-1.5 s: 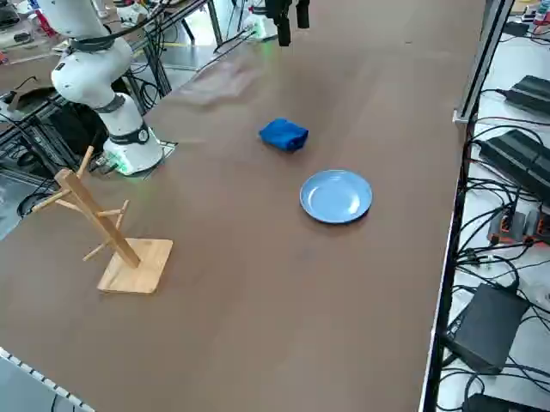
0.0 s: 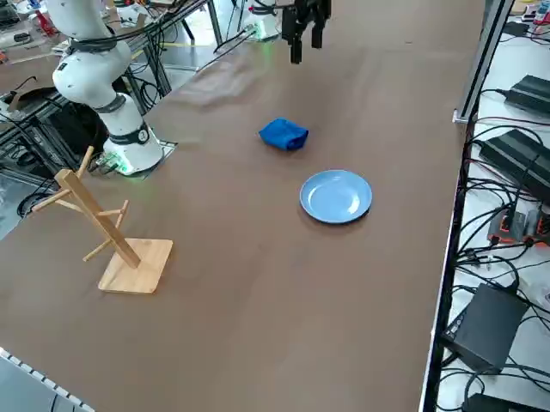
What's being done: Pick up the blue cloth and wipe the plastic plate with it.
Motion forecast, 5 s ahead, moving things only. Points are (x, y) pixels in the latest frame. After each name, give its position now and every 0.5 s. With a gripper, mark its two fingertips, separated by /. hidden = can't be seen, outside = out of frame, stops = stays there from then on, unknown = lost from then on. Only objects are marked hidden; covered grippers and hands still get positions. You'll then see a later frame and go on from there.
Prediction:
blue cloth: (284, 135) (284, 135) (284, 135) (284, 135) (284, 135) (284, 135) (284, 135) (284, 135) (287, 136) (291, 139) (297, 139)
gripper: (296, 63)/(317, 49) (301, 89)/(324, 77) (303, 96)/(325, 84) (294, 112)/(316, 102) (289, 119)/(310, 110) (283, 128)/(304, 118) (279, 133)/(299, 123) (278, 135)/(297, 126) (285, 137)/(292, 133) (290, 137)/(291, 136) (306, 135)/(307, 134)

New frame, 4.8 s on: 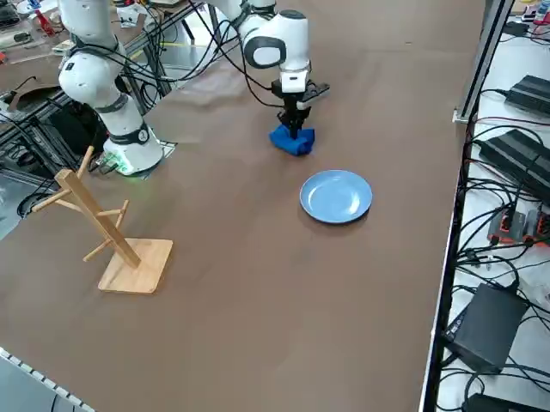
blue cloth: (293, 140) (302, 139) (311, 138) (320, 137) (325, 172) (326, 188) (326, 198) (326, 203) (326, 203) (326, 200) (326, 194)
gripper: (297, 136)/(298, 136) (313, 130)/(314, 129) (323, 111)/(324, 110) (323, 130)/(325, 129) (329, 167)/(330, 165) (330, 189)/(331, 188) (328, 199)/(329, 198) (328, 207)/(329, 205) (329, 206)/(330, 205) (330, 205)/(331, 203) (327, 200)/(328, 199)

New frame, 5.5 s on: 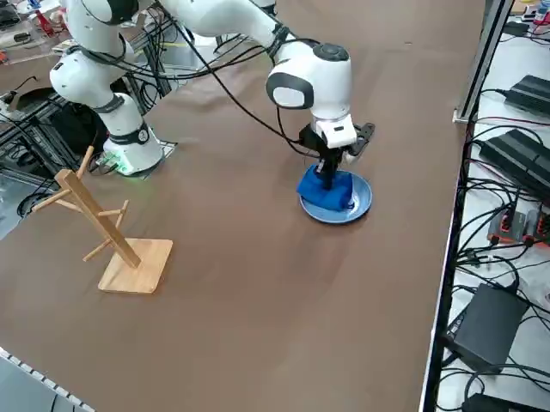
blue cloth: (326, 188) (332, 192) (338, 196) (341, 199) (336, 200) (330, 201) (330, 196) (334, 193) (342, 197) (349, 201) (347, 203)
gripper: (329, 186)/(330, 184) (333, 180)/(334, 179) (342, 187)/(343, 186) (345, 209)/(345, 207) (341, 213)/(342, 212) (334, 208)/(334, 206) (333, 198)/(334, 196) (338, 195)/(339, 194) (356, 197)/(357, 196) (357, 207)/(357, 206) (354, 212)/(355, 210)

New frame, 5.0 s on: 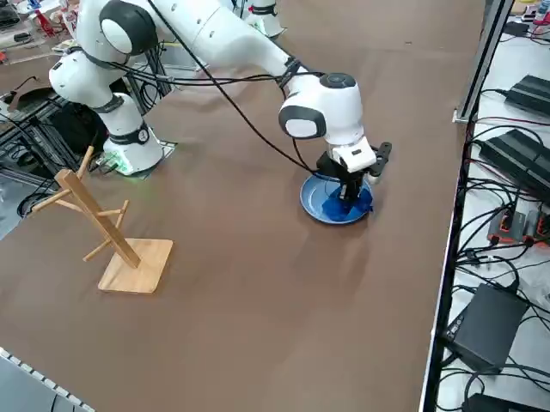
blue cloth: (347, 203) (343, 202) (340, 199) (340, 195) (347, 195) (351, 194) (347, 196) (343, 198) stops
gripper: (354, 212)/(355, 210) (350, 209)/(351, 208) (342, 203)/(343, 202) (342, 199)/(343, 198) (355, 196)/(356, 194) (360, 201)/(361, 199) (358, 207)/(358, 205) (349, 204)/(350, 203) (337, 194)/(337, 193) (343, 191)/(344, 190) (351, 205)/(351, 204)

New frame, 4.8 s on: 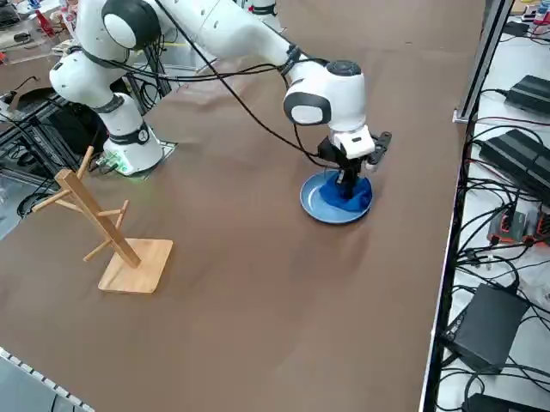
blue cloth: (345, 192) (337, 197) (328, 201) (323, 192) (330, 187) (341, 190) (335, 196) (329, 202) (336, 177) (342, 152) (327, 136)
gripper: (350, 196)/(351, 195) (346, 212)/(347, 210) (334, 209)/(335, 208) (323, 194)/(324, 193) (331, 190)/(331, 189) (349, 196)/(350, 195) (343, 214)/(343, 212) (333, 204)/(334, 202) (338, 180)/(339, 179) (346, 147)/(347, 145) (346, 90)/(347, 89)

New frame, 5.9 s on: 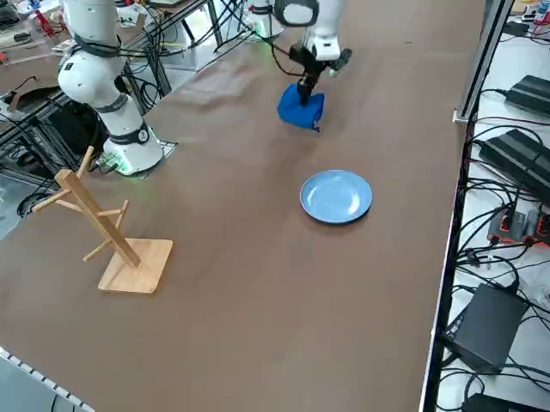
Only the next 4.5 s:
blue cloth: (301, 107) (289, 116) (282, 123) (287, 127) (292, 130) stops
gripper: (305, 102)/(306, 101) (286, 115)/(287, 115) (286, 122)/(288, 120) (294, 121)/(303, 112) (305, 123)/(320, 108) (310, 150)/(329, 134) (305, 120)/(326, 103) (282, 68)/(308, 51) (260, 60)/(288, 41) (257, 58)/(284, 40)

